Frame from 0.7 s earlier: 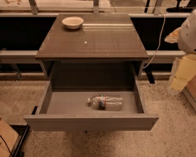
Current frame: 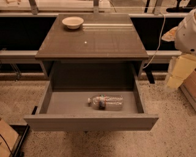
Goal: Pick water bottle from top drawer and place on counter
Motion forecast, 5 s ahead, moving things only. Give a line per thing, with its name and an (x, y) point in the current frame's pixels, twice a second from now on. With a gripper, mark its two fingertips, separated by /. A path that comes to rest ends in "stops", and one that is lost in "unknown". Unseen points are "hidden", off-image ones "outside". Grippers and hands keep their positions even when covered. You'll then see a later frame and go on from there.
clear plastic water bottle: (106, 102) (106, 102) (106, 102) (106, 102) (106, 102) (106, 102) (106, 102) (106, 102) (107, 101) (108, 100) (110, 95)
robot gripper with yellow fingers: (168, 90)/(162, 38) (151, 92)/(149, 47) (133, 94)/(136, 56) (119, 96)/(126, 64) (115, 100)/(123, 70) (111, 103)/(119, 75) (107, 106)/(115, 82) (105, 109)/(112, 90) (105, 108)/(111, 94) (106, 105)/(111, 95) (110, 101)/(114, 90)

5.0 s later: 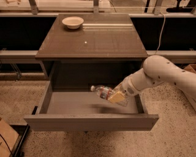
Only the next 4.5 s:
clear plastic water bottle: (110, 95) (116, 78) (121, 57) (122, 48) (119, 43) (114, 40) (109, 38) stops
robot gripper with yellow fingers: (110, 101)/(114, 90) (116, 85)/(120, 72) (121, 64)/(125, 51) (120, 55)/(124, 42) (117, 50)/(121, 38) (112, 47)/(116, 35) (107, 44)/(111, 33) (105, 45)/(111, 32) (103, 47)/(111, 30) (101, 48)/(111, 29)

